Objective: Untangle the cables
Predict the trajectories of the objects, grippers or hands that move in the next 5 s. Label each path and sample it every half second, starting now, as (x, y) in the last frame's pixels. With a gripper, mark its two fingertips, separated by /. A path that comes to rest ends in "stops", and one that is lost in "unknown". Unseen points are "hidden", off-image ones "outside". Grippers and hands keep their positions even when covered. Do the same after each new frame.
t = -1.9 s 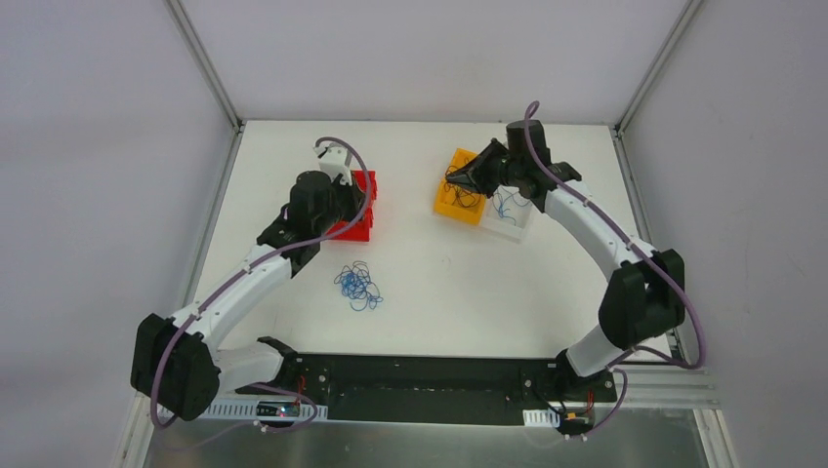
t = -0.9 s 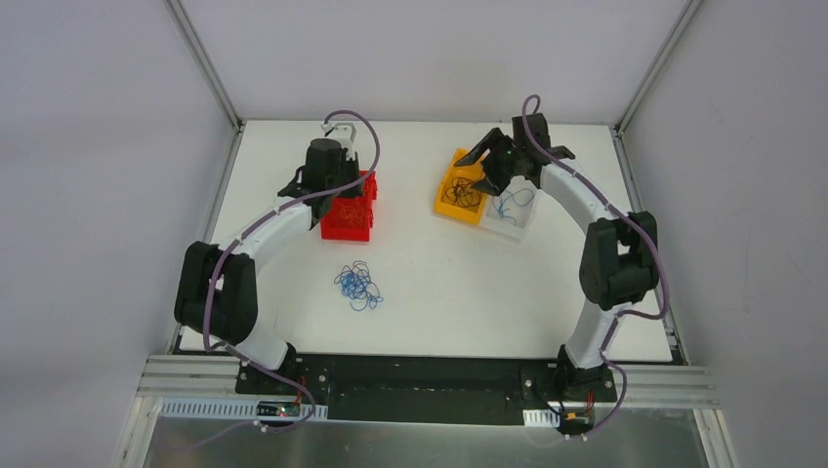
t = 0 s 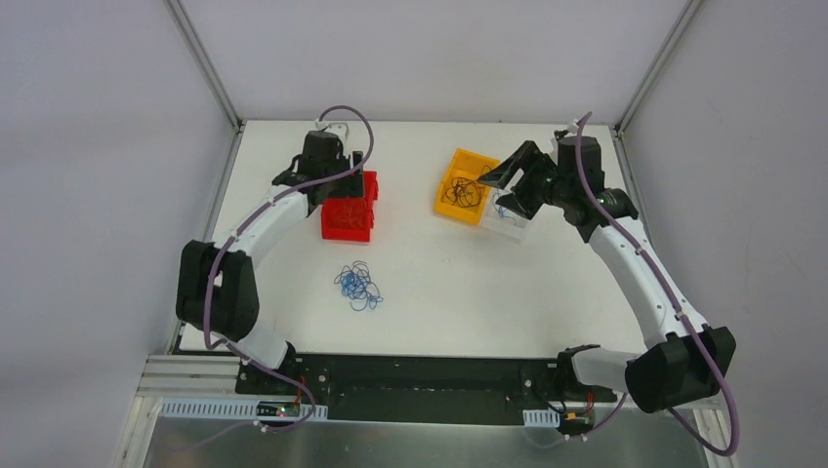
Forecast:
blue cable: (358, 287) (358, 287) (358, 287) (382, 276) (407, 264) (426, 259) (430, 260) (428, 262) (428, 279) stops
blue cable: (354, 283) (354, 283) (356, 284) (380, 273) (404, 261) (423, 255) (427, 255) (426, 257) (426, 273) stops
dark purple cable: (358, 281) (358, 281) (358, 281) (382, 268) (406, 255) (425, 248) (428, 248) (427, 251) (429, 267) stops
robot's left gripper: (338, 186)/(363, 187) (325, 244)/(353, 243) (338, 277)/(362, 276) (377, 272)/(377, 272) (408, 246)/(408, 246) (423, 243)/(423, 243) (427, 245)/(427, 245) (426, 245)/(426, 245) (428, 261)/(428, 261) (434, 262)/(434, 262) (437, 267)/(437, 267)
robot's right gripper: (481, 180)/(498, 199) (461, 228)/(481, 243) (456, 240)/(476, 252) (462, 269)/(481, 279) (451, 289)/(465, 291) (447, 280)/(460, 279) (445, 281)/(452, 280) (455, 270)/(471, 268) (457, 257)/(472, 258) (435, 277)/(444, 272) (425, 271)/(429, 267)

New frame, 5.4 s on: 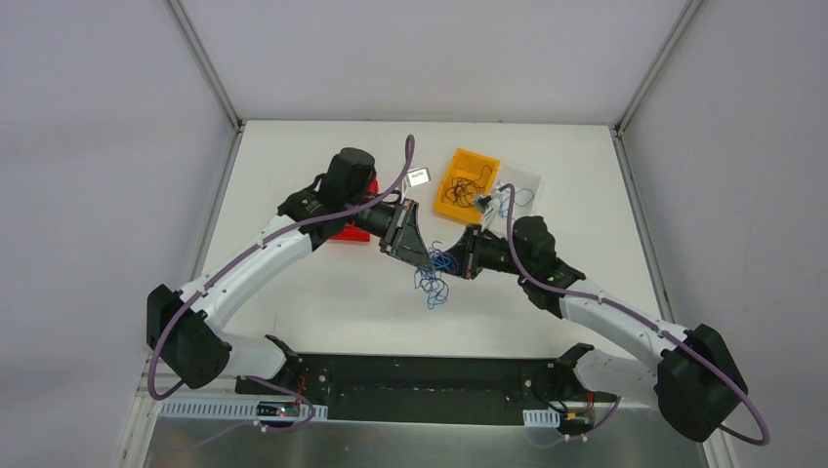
blue cable: (435, 278) (460, 257) (485, 237) (508, 227) (519, 217) (511, 206) stops
blue cable: (432, 274) (409, 252) (382, 236) (337, 248) (316, 255) (334, 257) (355, 263) (394, 282) (414, 283) (425, 279) (429, 272)
dark purple cable: (435, 268) (408, 248) (378, 234) (336, 243) (317, 249) (334, 252) (354, 258) (393, 272) (415, 272) (425, 268) (428, 262)
robot's left gripper: (436, 265)/(436, 265) (397, 233)/(397, 233) (336, 228)/(336, 228) (297, 230)/(297, 230) (324, 231)/(324, 231) (338, 233)/(338, 233) (354, 238)/(354, 238) (395, 261)/(395, 261) (417, 259)/(417, 259) (426, 257)/(426, 257) (404, 254)/(423, 256)
robot's right gripper: (428, 262)/(428, 262) (511, 250)/(511, 250) (558, 261)/(558, 261) (552, 261)/(552, 261) (533, 205)/(533, 205) (534, 189)/(534, 189) (510, 188)/(525, 196) (499, 183)/(525, 197) (437, 285)/(456, 279) (424, 282)/(429, 278) (436, 271)/(436, 271)

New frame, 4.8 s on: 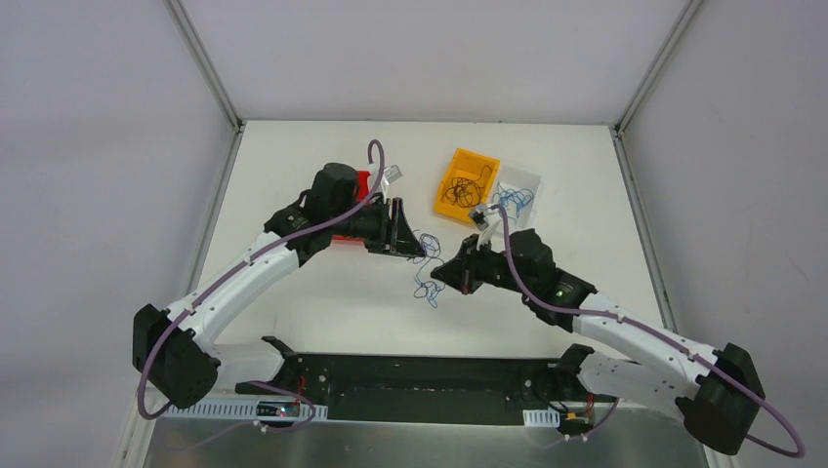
blue cable: (428, 275) (431, 264) (433, 253) (436, 242) (439, 235) (436, 229) (437, 222) (426, 220) (400, 224) (373, 228) (363, 226)
dark purple cable: (427, 265) (429, 256) (432, 246) (435, 237) (437, 229) (437, 223) (444, 213) (452, 204) (454, 200) (456, 195) (458, 188)
robot's left gripper: (418, 252)/(426, 252) (384, 257)/(408, 264) (386, 255)/(409, 269) (399, 245)/(416, 267) (415, 240)/(430, 269) (431, 216)/(447, 246) (442, 220)/(442, 220) (370, 224)/(370, 224) (336, 239)/(336, 239) (340, 231)/(340, 231) (341, 227)/(341, 227)
robot's right gripper: (431, 272)/(431, 272) (438, 258)/(438, 258) (436, 247)/(436, 247) (444, 225)/(444, 225) (447, 210)/(447, 210) (441, 205)/(441, 205) (445, 202)/(445, 202) (542, 213)/(542, 213) (560, 222)/(560, 222) (490, 200)/(490, 200) (463, 173)/(463, 173)

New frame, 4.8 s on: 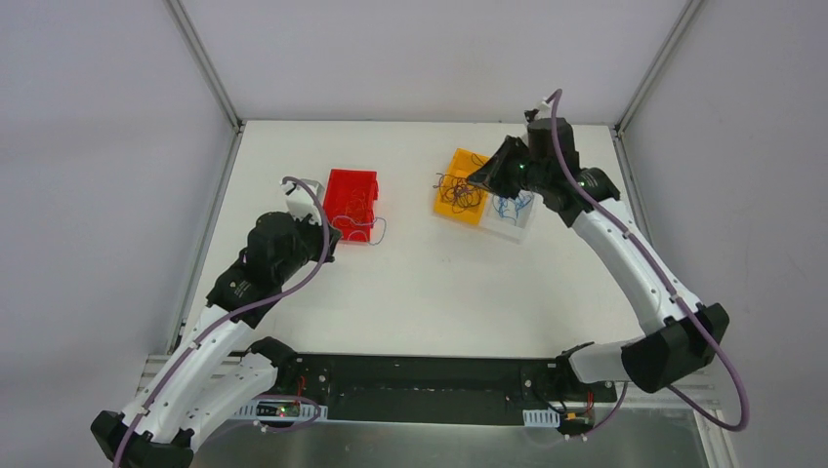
blue cable: (361, 229) (366, 222) (380, 225) (390, 232) (408, 244) (434, 261) (446, 278) (446, 278) (444, 278) (435, 277) (428, 276)
robot's left gripper: (340, 230)/(340, 230) (344, 223)/(344, 223) (360, 223)/(360, 223) (370, 230)/(370, 230) (381, 236)/(381, 236) (420, 250)/(425, 252) (383, 238)/(414, 242) (353, 273)/(383, 266) (358, 283)/(387, 273) (362, 287)/(392, 276) (369, 277)/(390, 265)
robot's right gripper: (470, 179)/(470, 179) (469, 174)/(469, 174) (480, 180)/(480, 180) (470, 192)/(470, 192) (466, 166)/(491, 170) (485, 214)/(520, 222) (481, 255)/(515, 264) (467, 270)/(499, 279) (451, 271)/(479, 281) (427, 274)/(461, 280) (419, 270)/(453, 282)

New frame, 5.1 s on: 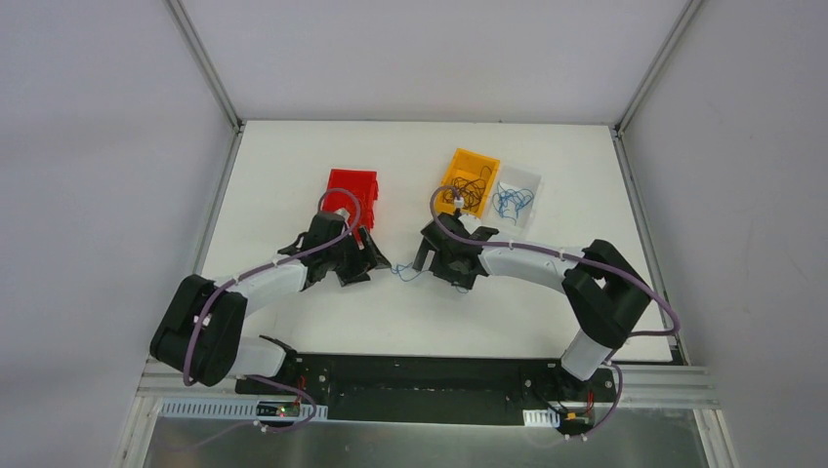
blue cable: (427, 275) (427, 275) (426, 276) (422, 280) (428, 277) (456, 243) (480, 210) (502, 174) (529, 139) (521, 190) (515, 201)
robot's left gripper: (371, 274)/(390, 264) (388, 265)/(396, 259) (397, 267)/(398, 267) (400, 267)/(400, 266) (382, 270)/(402, 260) (358, 278)/(386, 269) (352, 274)/(382, 266) (351, 274)/(381, 266) (350, 274)/(380, 266) (349, 270)/(380, 263) (346, 264)/(377, 257)
robot's right gripper: (419, 268)/(452, 281) (420, 263)/(450, 281) (411, 260)/(439, 278) (411, 275)/(429, 283) (429, 270)/(429, 270) (487, 211)/(487, 211) (509, 178)/(509, 178) (518, 120)/(518, 120) (538, 101)/(538, 101) (527, 172)/(527, 172) (508, 199)/(508, 199)

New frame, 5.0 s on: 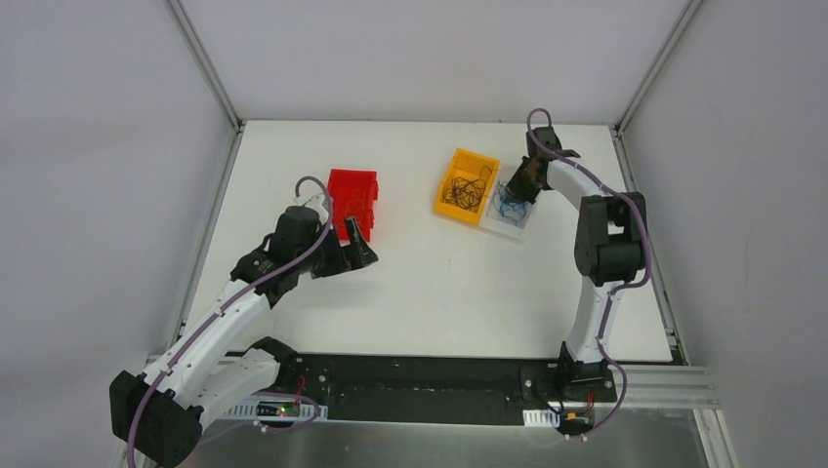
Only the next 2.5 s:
robot's left gripper: (345, 263)/(377, 256) (322, 251)/(358, 246) (302, 237)/(340, 239) (273, 235)/(310, 233) (274, 230)/(307, 226) (275, 230)/(309, 226)
robot's right gripper: (509, 199)/(509, 199) (505, 150)/(533, 169) (525, 197)/(552, 210) (536, 224)/(567, 233) stops

